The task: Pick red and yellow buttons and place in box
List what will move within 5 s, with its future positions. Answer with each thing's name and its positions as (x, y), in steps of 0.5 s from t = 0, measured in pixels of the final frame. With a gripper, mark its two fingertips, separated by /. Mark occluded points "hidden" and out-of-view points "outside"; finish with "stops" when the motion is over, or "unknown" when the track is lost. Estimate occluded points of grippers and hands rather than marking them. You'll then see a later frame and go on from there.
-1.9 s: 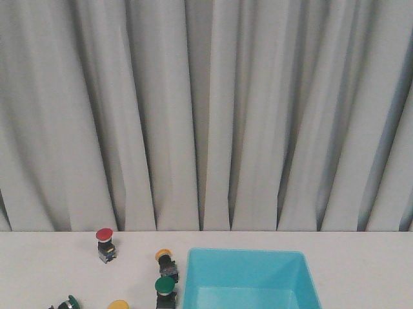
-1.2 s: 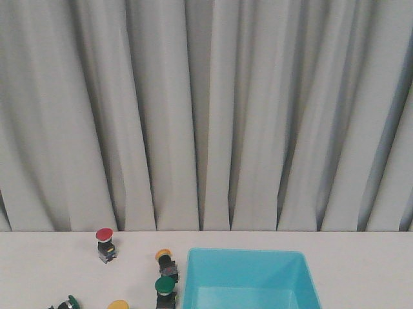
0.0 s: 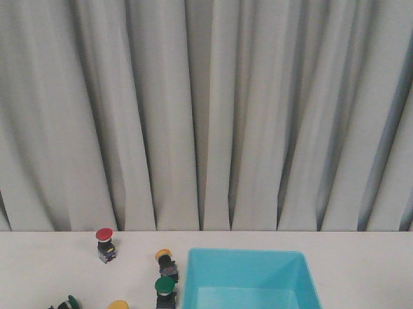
robot's left gripper: outside outside outside outside outside/(11, 237) (16, 276)/(36, 282) (35, 303)/outside outside (54, 308)/outside outside outside
robot's right gripper: outside outside (394, 180)/outside (386, 175)/outside (391, 186)/outside (361, 238)/(393, 232) (359, 247)/(390, 239) stops

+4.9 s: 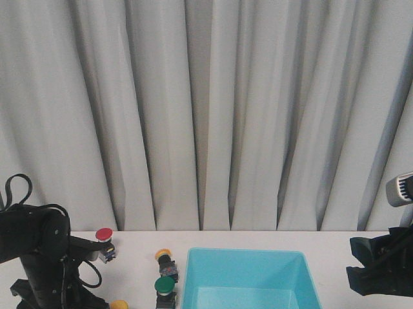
red push button: hidden hidden hidden hidden hidden hidden hidden (172, 205) (204, 216) (216, 223) (218, 221)
robot's left gripper: outside outside outside outside outside outside (97, 218)/(114, 219) (163, 196)/(175, 190) (199, 207)/(209, 206) (214, 217)/(225, 218) (216, 211)/(226, 212)
robot's right gripper: (359, 247)/(390, 240) (358, 248)/(389, 241) (355, 251)/(385, 244) (354, 251)/(385, 244) (354, 251)/(385, 244) (355, 253)/(383, 239) (323, 256)/(353, 230) (227, 244)/(253, 205) (219, 238)/(246, 199) (221, 241)/(247, 201) (225, 233)/(241, 210)

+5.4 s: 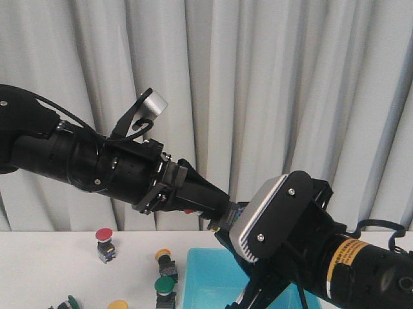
red push button: (218, 216) (212, 222) (216, 230) (225, 264) (227, 294) (221, 302) (221, 301) hidden hidden hidden hidden
robot's left gripper: (216, 204)/(227, 204) (210, 182)/(233, 178) (88, 132)/(103, 143) (17, 135)/(17, 135) (17, 135)/(17, 135) (19, 135)/(19, 135) (19, 135)/(19, 135) (19, 135)/(19, 135) (19, 135)/(19, 135) (28, 134)/(28, 134) (68, 176)/(96, 182)
robot's right gripper: (221, 235)/(237, 213) (221, 240)/(237, 218) (231, 253)/(248, 235) (252, 284)/(271, 281) outside outside outside outside/(249, 307) (263, 159)/(290, 152) (342, 130)/(377, 122) (368, 143)/(403, 134)

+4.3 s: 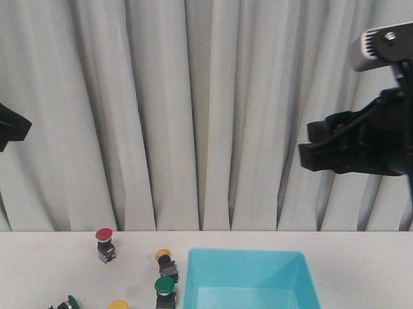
yellow push button: (118, 305) (118, 305) (118, 305) (118, 305) (118, 305) (118, 305) (118, 305) (116, 306) (127, 285) (147, 250) (191, 198)
robot's left gripper: (20, 130)/(20, 130) (60, 160)/(72, 163) (74, 206)/(111, 211) (95, 256)/(127, 260) (96, 301)/(127, 307) outside outside outside outside (122, 259)/(138, 262) (180, 169)/(191, 164)
robot's right gripper: (316, 131)/(350, 124) (359, 137)/(395, 128) (375, 153)/(411, 144) (374, 157)/(409, 148) (376, 161)/(412, 152) (378, 164)/outside (378, 164)/outside (378, 164)/outside (382, 169)/outside (351, 188)/(377, 165) (286, 219)/(306, 191)

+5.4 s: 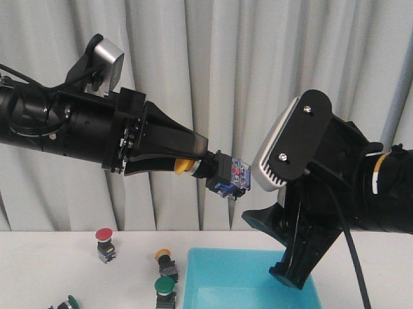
yellow push button: (216, 172) (220, 172) (223, 172) (226, 173) (229, 175) (231, 172) (232, 169) (239, 161) (256, 200) (263, 266) (261, 288)
robot's left gripper: (194, 158)/(203, 150) (196, 154)/(204, 147) (197, 155)/(206, 148) (206, 159)/(215, 152) (213, 162)/(222, 156) (214, 161)/(223, 154) (199, 132)/(217, 122) (143, 124)/(159, 130) (40, 187)/(40, 187) (37, 215)/(37, 215) (38, 213)/(38, 213)
robot's right gripper: (253, 212)/(270, 180) (239, 211)/(254, 175) (240, 207)/(261, 161) (235, 195)/(259, 149) (228, 197)/(247, 161) (225, 197)/(240, 171) (225, 196)/(239, 170) (237, 186)/(253, 163) (255, 228)/(275, 218) (260, 291)/(280, 286) outside

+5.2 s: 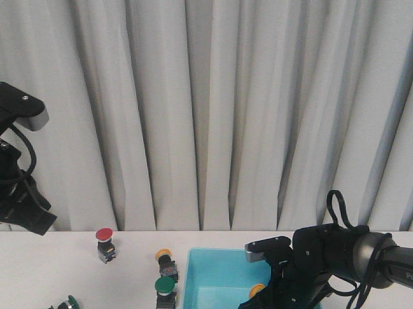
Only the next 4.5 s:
robot's left gripper: (41, 211)/(41, 211) (42, 210)/(42, 210) (48, 197)/(48, 197) (56, 178)/(56, 178) (56, 178)/(56, 178) (20, 178)/(20, 178) outside outside stops
robot's right gripper: outside (252, 302)/(278, 296) (269, 154)/(294, 150) (390, 35)/(391, 34) (391, 53)/(391, 53) (391, 53)/(391, 53) (391, 54)/(391, 54) (391, 55)/(391, 55) (391, 55)/(391, 55) outside

